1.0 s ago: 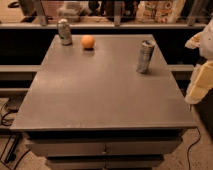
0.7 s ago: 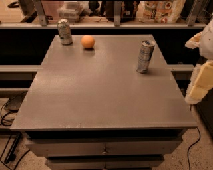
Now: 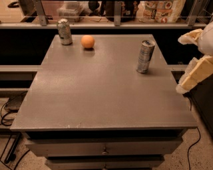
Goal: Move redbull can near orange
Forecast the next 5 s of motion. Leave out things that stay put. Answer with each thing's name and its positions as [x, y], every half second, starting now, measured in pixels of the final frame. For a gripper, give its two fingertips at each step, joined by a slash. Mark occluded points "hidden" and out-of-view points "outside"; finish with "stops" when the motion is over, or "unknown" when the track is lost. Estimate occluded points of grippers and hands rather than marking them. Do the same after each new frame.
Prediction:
slim silver and blue Red Bull can: [145, 56] [145, 56] [145, 56] [145, 56] [145, 56] [145, 56] [145, 55] [139, 50] [130, 44] [114, 38] [102, 34]
white gripper with yellow padded fingers: [179, 90]/[179, 40] [173, 82]/[175, 33] [165, 77]/[173, 33] [153, 69]/[169, 35] [143, 64]/[163, 37] [137, 63]/[155, 42] [133, 58]/[144, 45] [127, 52]/[137, 41] [118, 44]/[128, 34] [103, 38]/[111, 30] [92, 33]/[100, 27]

